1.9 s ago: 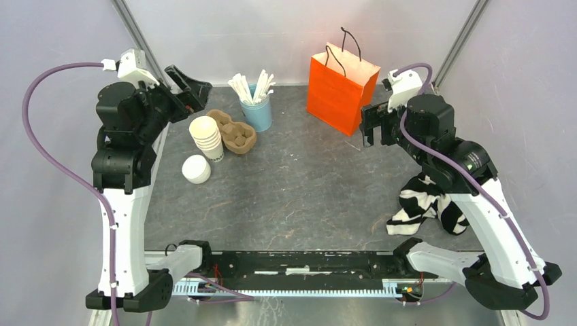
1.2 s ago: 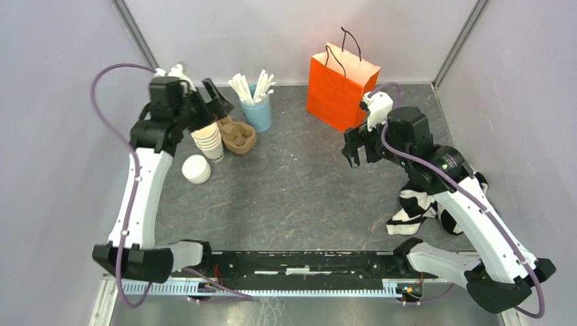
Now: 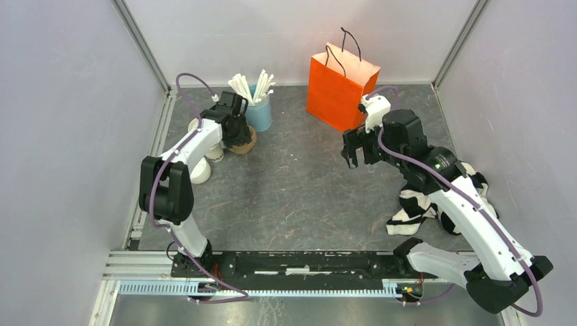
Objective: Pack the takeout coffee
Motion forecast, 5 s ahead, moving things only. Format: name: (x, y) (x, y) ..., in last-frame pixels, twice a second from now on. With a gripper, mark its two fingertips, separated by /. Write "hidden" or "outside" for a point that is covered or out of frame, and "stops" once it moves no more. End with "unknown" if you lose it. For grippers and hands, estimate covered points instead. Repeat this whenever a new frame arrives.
white paper cup: (205, 132) (205, 132) (205, 132) (205, 132) (203, 132) (202, 131) (199, 130) (198, 130) (199, 130) (198, 123) (197, 113)
robot's left gripper: (232, 146)/(247, 142) (230, 141)/(244, 138) (234, 137)/(253, 132) (188, 125)/(212, 114) (180, 135)/(196, 128) (185, 133)/(190, 131) (180, 133)/(186, 131) (179, 131)/(186, 127) (182, 131)/(184, 130) (183, 129)/(183, 129) (177, 123)/(177, 123)
robot's right gripper: (343, 151)/(369, 139) (340, 150)/(366, 138) (335, 154)/(359, 141) stops

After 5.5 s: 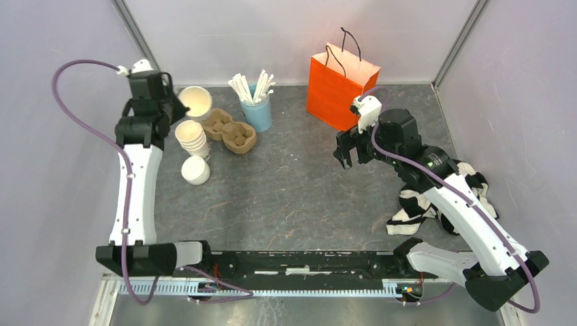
white paper cup: (196, 103) (309, 177) (338, 193) (343, 195) stops
white cup lid: (195, 168) (195, 168) (195, 168) hidden (195, 168) (196, 170) (196, 170) (196, 170) (196, 170) (195, 171) (230, 149)
robot's left gripper: (182, 107)/(182, 107) (296, 170)/(296, 170) (326, 184)/(326, 184) (301, 174)/(321, 178) (212, 167)/(235, 162) (198, 167)/(211, 162) (201, 162)/(208, 161) (203, 163)/(206, 163) (204, 163)/(204, 163) (198, 159)/(198, 159) (229, 144)/(229, 144)
robot's right gripper: (335, 152)/(358, 138) (359, 148)/(388, 136) (362, 152)/(390, 143) (360, 154)/(388, 145) (352, 159)/(378, 146) (350, 158)/(376, 145) (350, 158)/(375, 145) (349, 158)/(375, 145) (349, 158)/(374, 145) (348, 159)/(374, 145) (345, 163)/(370, 149)

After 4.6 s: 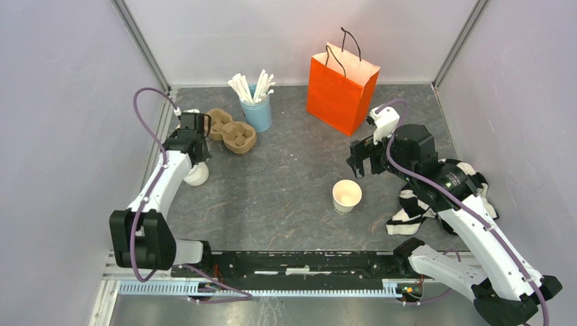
white cup lid: (195, 171) (237, 147) (299, 143) (310, 148) (313, 151) (314, 151) (316, 153) (322, 159) (333, 170) (346, 188) (351, 197)
robot's left gripper: (197, 157)/(197, 157) (239, 136)/(239, 136) (295, 135)/(295, 135) (307, 141)/(307, 141) (309, 142)/(309, 142) (311, 143)/(311, 143) (312, 143)/(312, 143) (311, 146)/(312, 142) (296, 157)/(308, 149) (285, 167)/(303, 160) (280, 174)/(299, 169)
robot's right gripper: (348, 159)/(373, 145) (342, 165)/(366, 151) (315, 158)/(330, 150) (313, 153)/(326, 148) (312, 152)/(325, 148) (312, 151)/(324, 147) (312, 151)/(323, 147) (314, 151)/(325, 148) (337, 168)/(356, 160) (343, 197)/(360, 185) (339, 199)/(356, 185)

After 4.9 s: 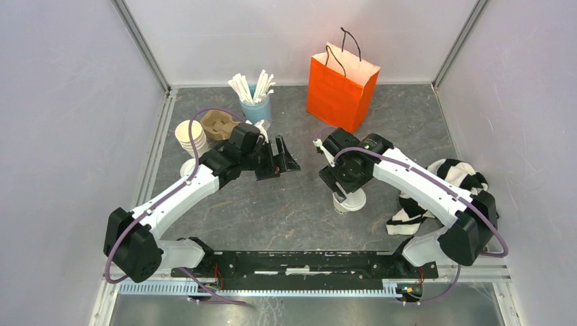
white paper cup: (346, 196) (346, 196) (346, 196) (346, 196) (346, 196) (346, 196) (346, 196) (346, 197) (341, 200) (335, 203) (333, 204)
white cup lid: (352, 198) (347, 194) (347, 193) (347, 192) (347, 192) (347, 192) (347, 192) (347, 192) (342, 195) (336, 199) (334, 200)
robot's left gripper: (281, 174)/(299, 168) (279, 176)/(297, 171) (280, 174)/(299, 170) (280, 173)/(299, 168) (280, 172)/(299, 168) (293, 175)/(311, 170) (325, 192)/(339, 186) (331, 193)/(343, 187) (329, 198)/(337, 194) (320, 203)/(330, 198) (320, 203)/(326, 200)
robot's right gripper: (340, 199)/(357, 186) (336, 195)/(354, 182) (336, 194)/(355, 180) (336, 194)/(355, 180) (337, 196)/(358, 180) (346, 172)/(369, 162) (353, 185)/(365, 186) (354, 185)/(362, 186) (351, 191)/(354, 192) (345, 195)/(351, 196) (343, 196)/(349, 197)

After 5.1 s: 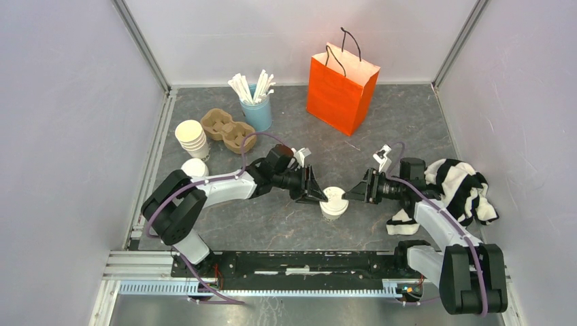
robot's left gripper: (320, 203)/(326, 200) (314, 201)/(329, 196) (321, 195)/(329, 193) (314, 207)/(327, 203) (318, 202)/(328, 198) (317, 204)/(324, 202) (315, 205)/(324, 201) (314, 207)/(323, 203) (300, 179)/(318, 176) (280, 168)/(300, 167) (276, 171)/(297, 170)
robot's right gripper: (343, 196)/(348, 197) (344, 190)/(355, 189) (342, 194)/(347, 194) (337, 189)/(347, 188) (342, 196)/(351, 195) (341, 206)/(345, 205) (341, 202)/(348, 200) (340, 204)/(345, 203) (332, 195)/(349, 187) (317, 215)/(335, 196) (319, 214)/(337, 195)

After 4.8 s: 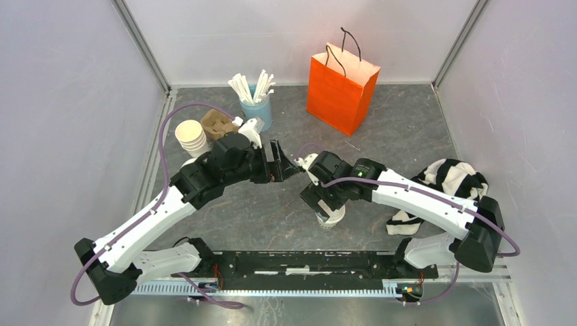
white paper cup: (330, 212) (331, 212) (332, 211) (352, 192) (380, 177) (392, 173) (392, 172) (386, 172) (376, 177) (371, 180) (371, 180)
white cup lid: (331, 208) (331, 208) (332, 207) (353, 188) (382, 171) (395, 167) (395, 166) (390, 167) (380, 171) (374, 175) (373, 175)
robot's left gripper: (277, 171)/(298, 169) (277, 170)/(298, 169) (278, 168)/(300, 167) (278, 167)/(299, 166) (285, 161)/(307, 162) (287, 160)/(309, 163) (287, 159)/(309, 162) (284, 161)/(305, 163) (308, 160)/(325, 152) (334, 152)/(349, 142) (343, 162)/(359, 154)
robot's right gripper: (320, 214)/(338, 195) (318, 214)/(336, 195) (319, 214)/(336, 196) (334, 195)/(354, 182) (380, 162)/(403, 158) (381, 166)/(407, 162) (383, 159)/(409, 154) (378, 164)/(403, 159) (363, 173)/(386, 163) stops

